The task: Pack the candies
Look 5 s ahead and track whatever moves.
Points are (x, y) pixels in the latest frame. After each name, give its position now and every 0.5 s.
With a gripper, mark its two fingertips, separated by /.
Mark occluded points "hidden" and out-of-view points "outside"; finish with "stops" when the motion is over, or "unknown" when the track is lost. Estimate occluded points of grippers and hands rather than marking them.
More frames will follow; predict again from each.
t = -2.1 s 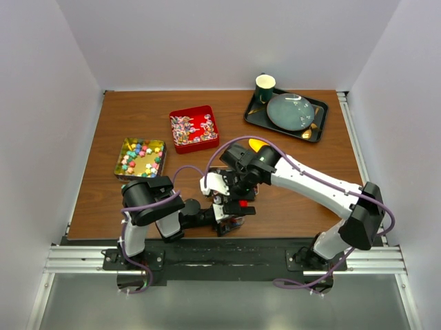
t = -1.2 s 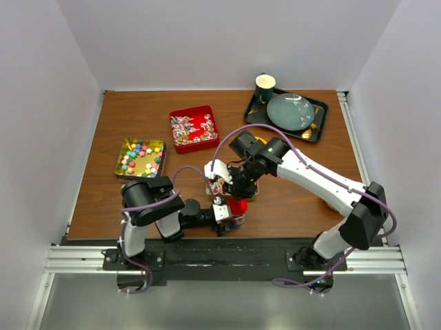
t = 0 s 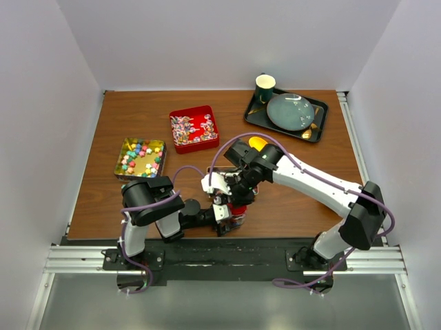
robot's right gripper: (234, 209)/(233, 206) (238, 210)/(237, 207) (239, 213)/(238, 212) (255, 205)/(246, 180) (247, 211)/(232, 189) (242, 211)/(231, 198) (243, 216)/(231, 198) (239, 213)/(232, 198) (244, 209)/(244, 188) (241, 204)/(235, 182) (243, 216)/(232, 196)

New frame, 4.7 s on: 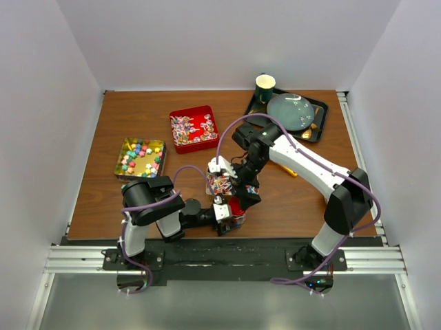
robot's right gripper: (241, 210)/(233, 190) (244, 218)/(232, 198) (250, 220)/(240, 197) (258, 219)/(250, 196) (241, 214)/(233, 194) (243, 218)/(233, 198) (254, 221)/(244, 199) (260, 219)/(249, 196) (243, 216)/(233, 194) (241, 218)/(231, 197) (245, 219)/(234, 197)

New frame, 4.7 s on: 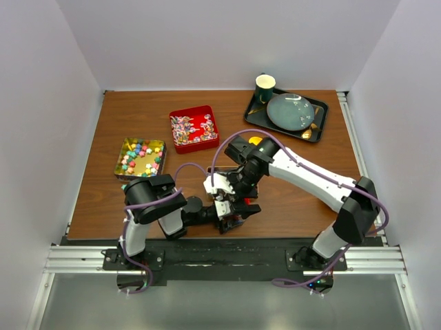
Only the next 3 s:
robot's left gripper: (237, 202)/(242, 221) (237, 202)/(242, 221) (237, 202)/(242, 221) (237, 202)/(242, 221) (226, 195)/(234, 218) (208, 178)/(221, 200) (160, 152)/(183, 160)
robot's right gripper: (243, 219)/(233, 197) (244, 218)/(234, 196) (244, 212)/(237, 196) (240, 212)/(238, 196) (240, 211)/(239, 195) (239, 203)/(240, 178) (284, 142)/(308, 133)

